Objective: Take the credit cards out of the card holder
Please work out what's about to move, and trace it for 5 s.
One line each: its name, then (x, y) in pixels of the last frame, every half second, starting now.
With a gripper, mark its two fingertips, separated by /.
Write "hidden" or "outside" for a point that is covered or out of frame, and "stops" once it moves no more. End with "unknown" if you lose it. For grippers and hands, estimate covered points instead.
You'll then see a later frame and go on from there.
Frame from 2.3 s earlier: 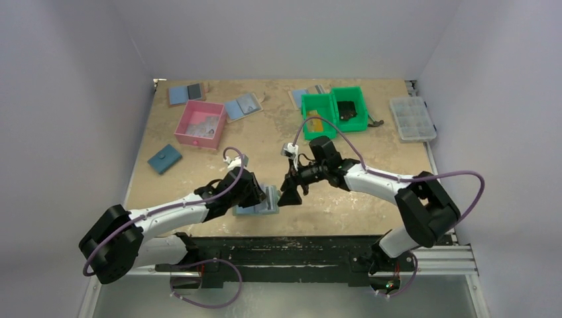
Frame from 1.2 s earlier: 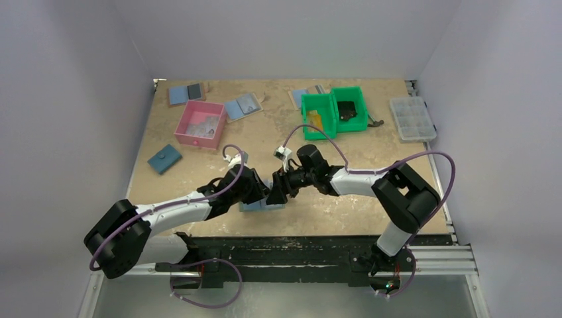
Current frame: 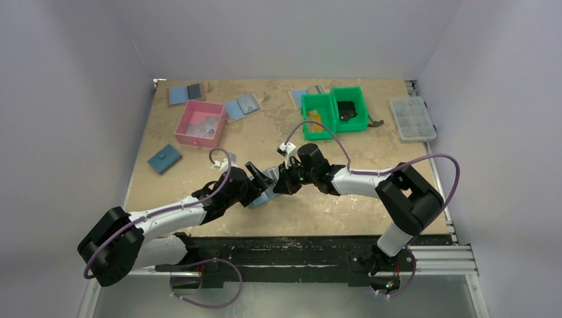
open teal card holder: (266, 188) (266, 188) (265, 190) (265, 194) (265, 194) (268, 192) (280, 186) (290, 182) (289, 183) (287, 183) (284, 181)
silver credit card with black stripe: (274, 180) (274, 180) (273, 182) (271, 186) (272, 187) (275, 187) (289, 185) (299, 184) (298, 183) (297, 182) (294, 179)
robot's left gripper: (259, 193)/(273, 181) (260, 191)/(271, 178) (262, 188)/(273, 177) (258, 192)/(262, 189) (254, 197)/(261, 194) (256, 195)/(257, 194) (271, 185)/(272, 185) (281, 180)/(282, 181) stops
robot's right gripper: (274, 189)/(274, 189) (274, 189)/(274, 189) (272, 190)/(273, 189) (266, 196)/(269, 191) (276, 193)/(277, 184) (279, 193)/(279, 185) (288, 187)/(288, 178) (289, 187)/(290, 179) (294, 181)/(295, 174) stops

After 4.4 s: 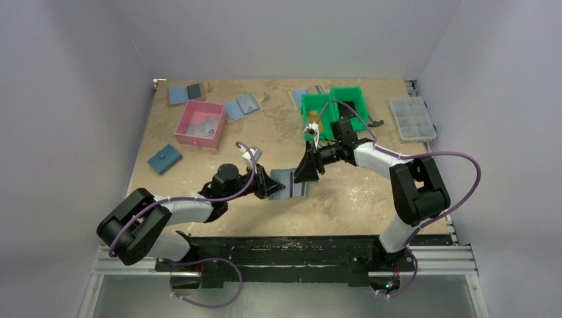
open teal card holder: (288, 184) (285, 182) (285, 179) (286, 178) (283, 182) (267, 196) (264, 198) (278, 182) stops
silver credit card with black stripe: (298, 183) (295, 180) (296, 177) (297, 177) (297, 178) (292, 181) (294, 176) (299, 166) (303, 164) (305, 167) (301, 169)
grey credit card with black stripe: hidden hidden hidden hidden hidden (270, 191) (270, 191) (285, 178) stops
robot's left gripper: (284, 185)/(284, 185) (283, 184)/(283, 184) (283, 181)/(284, 181) (281, 178)/(283, 180) (276, 180)/(277, 180) (263, 187)/(264, 187) (254, 192)/(255, 192) (278, 172)/(278, 172) (275, 176)/(276, 176) (257, 182)/(262, 180) (251, 178)/(263, 167)
robot's right gripper: (294, 180)/(294, 174) (294, 178)/(293, 173) (293, 177)/(293, 175) (293, 176)/(293, 176) (293, 177)/(293, 177) (297, 177)/(297, 177) (299, 173)/(299, 173) (305, 164)/(305, 164) (311, 158)/(311, 158) (311, 166)/(311, 165) (306, 176)/(306, 176)

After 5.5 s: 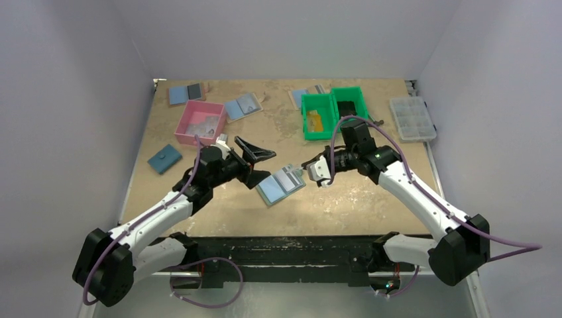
silver credit card with black stripe: (296, 168) (289, 167) (284, 168) (261, 152) (226, 123) (214, 122) (207, 124) (204, 127) stops
robot's left gripper: (269, 173)/(275, 154) (284, 174)/(287, 160) (286, 167)/(286, 166) (261, 155)/(262, 155) (225, 121)/(226, 121) (209, 117)/(210, 117) (205, 124)/(206, 123) (202, 125)/(205, 124) (165, 106)/(191, 98) (211, 146)/(227, 140) (247, 179)/(262, 175)
robot's right gripper: (302, 167)/(302, 167) (294, 165)/(294, 165) (295, 172)/(293, 168) (307, 186)/(302, 161) (307, 185)/(304, 159) (310, 182)/(308, 157) (312, 184)/(310, 161) (315, 182)/(313, 159) (320, 177)/(321, 151) (322, 170)/(327, 145) (323, 169)/(329, 147)

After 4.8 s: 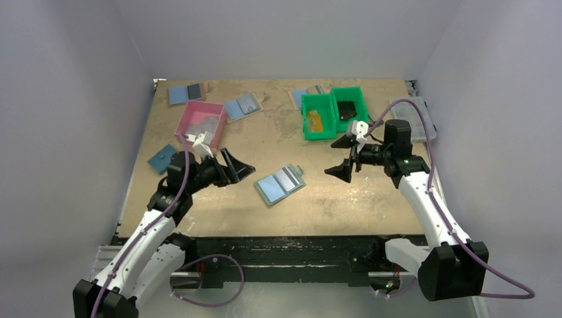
robot's left gripper: (239, 171)/(254, 168) (256, 176)/(270, 172) (263, 176)/(275, 171) (268, 182)/(277, 178) (267, 183)/(275, 178) (271, 182)/(279, 177) (274, 182)/(282, 177) (276, 181)/(282, 178) (275, 182)/(276, 181) (272, 187)/(273, 186) (271, 188)/(271, 187)
robot's right gripper: (325, 170)/(331, 146) (314, 173)/(319, 156) (307, 174)/(310, 166) (298, 172)/(299, 170) (290, 172)/(290, 171) (292, 169)/(292, 169) (293, 171)/(293, 170) (290, 173)/(290, 172) (288, 176)/(288, 176) stops

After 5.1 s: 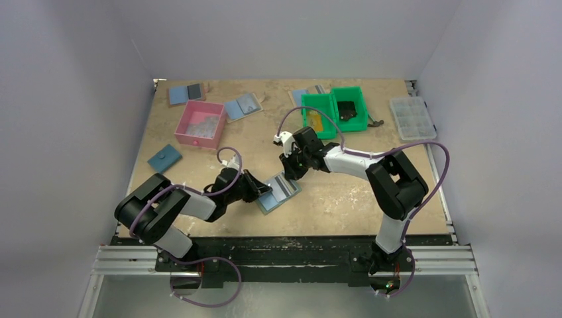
grey credit card with black stripe: (279, 189) (279, 189) (278, 190) (278, 190) (277, 190) (274, 192) (270, 193) (265, 193) (259, 192) (266, 187) (274, 182)
robot's left gripper: (270, 189)/(271, 188) (272, 190)/(275, 188) (270, 190)/(272, 188) (271, 188)/(272, 185) (272, 187)/(273, 187) (269, 189)/(269, 189) (263, 194)/(264, 193) (260, 196)/(260, 195) (253, 189)/(254, 189) (256, 178)/(257, 178) (270, 179)/(271, 179)
robot's right gripper: (286, 177)/(287, 176) (285, 178)/(286, 177) (285, 178)/(286, 177) (285, 178)/(286, 177) (285, 178)/(286, 177) (285, 177)/(286, 177) (286, 177)/(286, 176) (286, 177)/(286, 176) (286, 178)/(288, 176) (294, 175)/(297, 167) (296, 182)/(294, 166)

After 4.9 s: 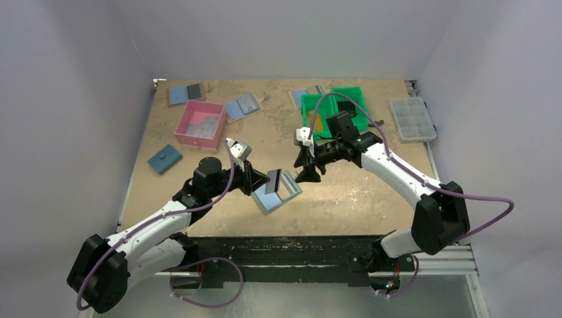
grey credit card with black stripe: (272, 181) (285, 189) (292, 192) (294, 193) (295, 194) (296, 194) (296, 192) (295, 188) (295, 173) (295, 153) (293, 156)
robot's left gripper: (268, 178)/(269, 178) (281, 186)/(281, 187) (290, 189)/(290, 190) (290, 189)/(291, 190) (290, 187)/(290, 188) (291, 189)/(292, 190) (292, 190)/(292, 191) (294, 188)/(295, 189) (267, 166)/(280, 163) (279, 163)/(282, 144) (291, 165)/(293, 150)
robot's right gripper: (295, 181)/(294, 166) (303, 196)/(295, 178) (302, 197)/(295, 180) (302, 198)/(295, 182) (304, 195)/(297, 179) (304, 195)/(298, 178) (304, 194)/(297, 177) (298, 191)/(298, 190) (301, 171)/(301, 171) (301, 154)/(301, 153) (295, 159)/(295, 159)

